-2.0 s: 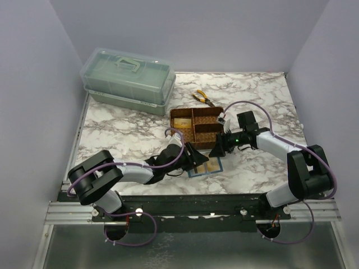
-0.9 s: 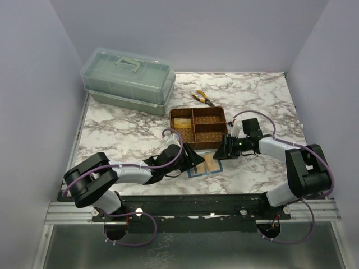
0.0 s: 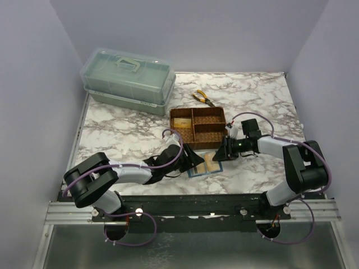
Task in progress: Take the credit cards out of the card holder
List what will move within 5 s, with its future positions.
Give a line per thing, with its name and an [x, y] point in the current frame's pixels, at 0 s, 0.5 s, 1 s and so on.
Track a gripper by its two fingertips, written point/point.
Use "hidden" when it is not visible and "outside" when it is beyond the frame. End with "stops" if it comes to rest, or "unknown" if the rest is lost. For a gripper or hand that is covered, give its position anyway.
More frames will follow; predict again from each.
blue card holder: [205, 165] [205, 165] [205, 164] [207, 161] [208, 159] stops
left gripper: [205, 160]/[203, 162] [205, 160]/[203, 162] [205, 160]/[203, 161] [206, 156]/[205, 158] [210, 153]/[207, 155] stops

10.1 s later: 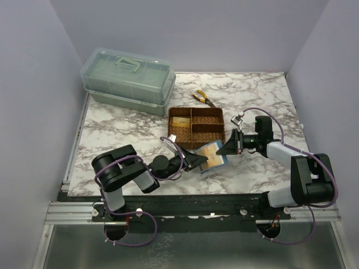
blue card holder: [212, 156] [213, 156] [213, 156] [213, 155] [213, 155] [211, 156] [212, 155] [215, 155] [220, 156] [221, 158] [221, 160]
gold credit card: [213, 155] [213, 155] [213, 155] [214, 155] [214, 155] [214, 154] [209, 155] [203, 153] [196, 146] [191, 135] [184, 123]
left gripper: [208, 158]/[207, 160] [207, 159]/[206, 160] [207, 158]/[206, 160] [209, 157]/[208, 159] [212, 154]/[211, 156] [212, 154]/[211, 156] [207, 155]/[206, 157] [201, 154]/[199, 155] [194, 148]/[192, 149] [189, 136]/[188, 137] [184, 123]/[183, 124]
right gripper: [216, 152]/[217, 154] [216, 152]/[217, 154] [217, 152]/[217, 154] [217, 152]/[217, 154] [217, 152]/[218, 154] [218, 151]/[218, 153] [219, 151]/[219, 152] [219, 150]/[220, 152] [220, 150]/[221, 152] [222, 149]/[223, 151] [222, 148]/[223, 150]

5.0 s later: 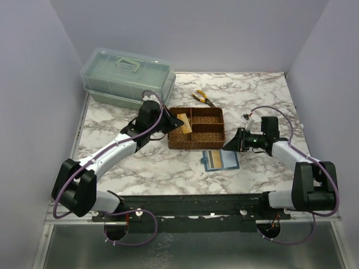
gold credit card: [184, 123] [178, 125] [181, 119] [180, 117] [179, 117] [179, 120] [180, 124] stops
left gripper: [184, 123]/[183, 124] [176, 124]/[175, 126] [177, 118]/[176, 120] [178, 116]/[177, 119] [176, 117]/[175, 119] [172, 118]/[172, 121] [167, 113]/[170, 122] [162, 114]/[175, 126] [164, 130]/[191, 141] [179, 142]/[203, 159] [191, 152]/[207, 165]
right gripper: [222, 148]/[223, 150] [223, 146]/[224, 148] [223, 144]/[225, 146] [224, 144]/[226, 145] [224, 143]/[226, 145] [225, 143]/[226, 145] [225, 143]/[227, 145] [228, 141]/[228, 147] [231, 141]/[228, 156] [226, 149]/[225, 168] [220, 156]/[221, 173]

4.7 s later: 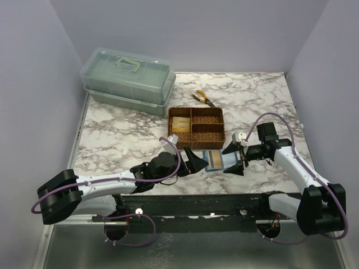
left gripper: [187, 147]/[208, 164] [195, 157]/[207, 167] [203, 165]/[206, 169] [206, 163]/[208, 166] [209, 160]/[210, 163] [214, 157]/[212, 160] [217, 155]/[214, 158] [217, 153]/[214, 157] [217, 152]/[215, 155] [218, 153]/[216, 156] [217, 158]/[216, 160]
right gripper: [222, 152]/[223, 171] [218, 159]/[219, 174] [216, 163]/[215, 175] [215, 162]/[215, 172] [215, 161]/[215, 169] [215, 160]/[216, 166] [216, 159]/[217, 166] [217, 159]/[217, 166] [220, 154]/[220, 162] stops

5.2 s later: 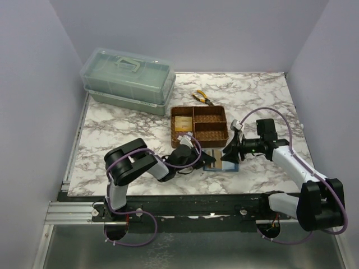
blue card holder: [221, 161] [215, 166] [216, 162] [217, 159] [217, 159] [216, 158] [214, 158] [216, 155] [218, 154] [219, 152] [220, 151]
left gripper: [216, 160]/[215, 161] [210, 164]/[209, 166] [211, 162]/[210, 163] [211, 159]/[210, 160] [211, 159]/[210, 160] [210, 159]/[209, 160] [209, 159]/[208, 160] [212, 156]/[211, 158] [214, 155]/[212, 156] [215, 153]/[214, 155] [215, 152]/[214, 154]
right gripper: [222, 151]/[220, 159] [222, 149]/[222, 154] [219, 152]/[219, 157] [215, 155]/[215, 160] [213, 156]/[213, 160] [211, 157]/[212, 160] [212, 154]/[213, 156] [214, 152]/[215, 154] [215, 151]/[216, 153] [218, 150]/[218, 152] [219, 150]/[220, 151]

